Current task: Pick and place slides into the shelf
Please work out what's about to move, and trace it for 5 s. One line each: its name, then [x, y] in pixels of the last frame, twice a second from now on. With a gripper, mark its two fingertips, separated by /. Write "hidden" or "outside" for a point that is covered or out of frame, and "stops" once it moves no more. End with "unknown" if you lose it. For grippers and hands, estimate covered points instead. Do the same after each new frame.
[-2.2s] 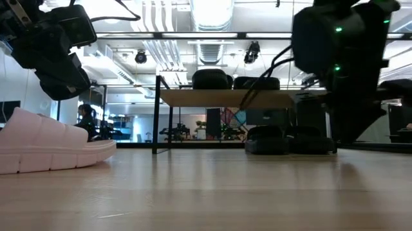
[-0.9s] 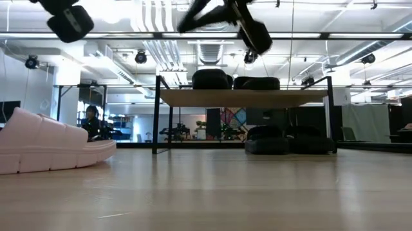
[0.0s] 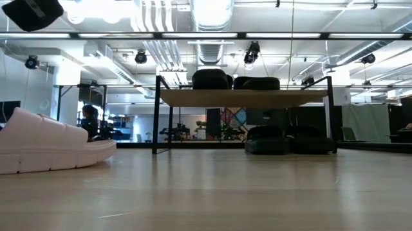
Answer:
pink slide sandal: [51, 145] [51, 145] [51, 145] [51, 145] [51, 145] [51, 145] [51, 145] [52, 143] [54, 141] [55, 139] [118, 134]
robot's left gripper: outside outside outside outside [21, 100]/[20, 100] outside outside [47, 81]/[21, 88] [62, 104]/[27, 120] [67, 127]/[65, 128] [171, 80]/[171, 80]
robot's right gripper: outside outside outside outside [110, 4]/[110, 4] [160, 10]/[161, 12] outside/[168, 11] [167, 6]/[178, 19] [175, 14]/[186, 26] [176, 15]/[188, 26] outside

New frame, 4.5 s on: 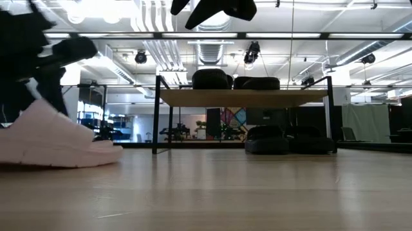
pink slide sandal: [55, 139] [118, 134] [181, 128] [209, 133] [211, 140] [211, 141] [211, 141] [211, 141] [211, 141] [215, 141] [219, 140]
robot's left gripper: [67, 127]/[65, 128] [171, 80]/[171, 80] [208, 113]/[208, 113] [222, 112]/[223, 114] [215, 107]/[217, 114] [182, 95]/[177, 96] [151, 127]/[143, 128] [102, 70]/[101, 70] [53, 30]/[52, 29] [49, 27]/[48, 25] [49, 44]/[48, 43]
robot's right gripper: [176, 15]/[188, 26] outside outside outside outside outside outside [244, 19]/[244, 19] [202, 79]/[202, 79] [179, 132]/[179, 132] [197, 148]/[197, 148]

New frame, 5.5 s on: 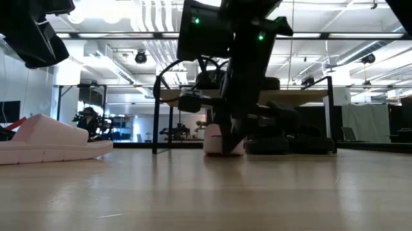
pink slide sandal: [51, 143] [51, 143] [51, 143] [51, 143] [51, 143] [52, 143] [57, 132] [93, 108] [130, 118] [163, 137] [174, 141]
robot's left gripper: [48, 56]/[47, 55] [48, 56]/[47, 55] [49, 59]/[48, 59] [29, 92]/[26, 92] [57, 99]/[37, 106] [57, 117]/[35, 126] [75, 137]/[74, 138] [145, 88]/[145, 88] [167, 117]/[167, 117] [184, 116]/[185, 121] [169, 94]/[166, 96]
robot's right gripper: [225, 151]/[225, 151] [224, 141]/[224, 141] [188, 78]/[188, 78] [217, 33]/[217, 33] [230, 41]/[230, 41] [231, 43]/[231, 43] [231, 43]/[231, 43] [231, 42]/[231, 42] [238, 42]/[238, 42] [244, 41]/[244, 41] [253, 43]/[253, 43]

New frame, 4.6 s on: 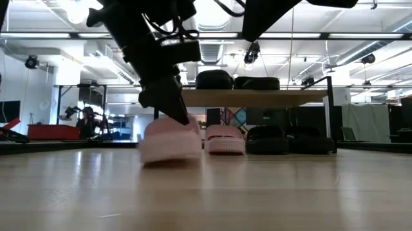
pink slide sandal: [171, 139] [175, 141] [176, 142] [177, 142] [178, 141] [179, 141] [179, 141] [179, 141] [184, 141] stops
robot's left gripper: [184, 112]/[185, 118] [163, 81]/[161, 78] [115, 109]/[115, 103] [128, 134]/[128, 133] [147, 149]/[148, 148] [135, 145]/[135, 145] [104, 90]/[104, 89] [97, 38]/[96, 37] [98, 40]/[98, 38] [99, 47]/[99, 46] [102, 48]/[102, 47]
robot's right gripper: [246, 40]/[246, 40] [260, 47]/[260, 47] [256, 49]/[256, 49] [243, 50]/[243, 50] [242, 49]/[242, 49] [245, 51]/[245, 51] [171, 103]/[171, 103] [172, 141]/[172, 141] [182, 141]/[182, 141] [188, 138]/[188, 138] [171, 129]/[171, 129]

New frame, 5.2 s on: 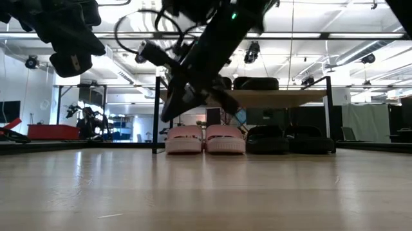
robot's left gripper: [102, 49]/[102, 48] [103, 51]/[102, 49] [102, 51]/[102, 50] [102, 51]/[102, 50] [102, 52]/[102, 50] [102, 52]/[102, 51] [101, 58]/[100, 56] stops
robot's right gripper: [163, 118]/[163, 118] [238, 148]/[238, 148] [221, 147]/[221, 147] [196, 147]/[196, 147] [187, 149]/[187, 149] [184, 152]/[184, 152] [289, 138]/[289, 138] [272, 148]/[272, 148] [271, 147]/[271, 147] [336, 140]/[336, 140] [335, 141]/[335, 141]

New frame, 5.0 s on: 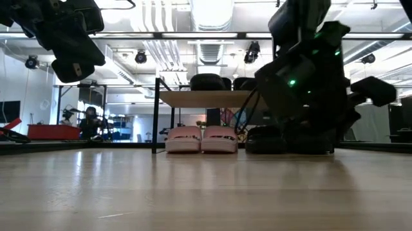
robot's left gripper: [102, 59]/[102, 58] [102, 59]/[102, 58] [94, 48]/[94, 46] outside outside outside outside [108, 34]/[108, 32] [108, 48]/[107, 47] [110, 51]/[110, 50] [110, 60]/[110, 59]
robot's right gripper: [335, 141]/[335, 141] [325, 138]/[326, 138] [266, 129]/[266, 129] outside outside outside [324, 0]/[324, 0] [348, 3]/[348, 3] [334, 56]/[334, 56] [340, 36]/[340, 36] [331, 56]/[331, 56]

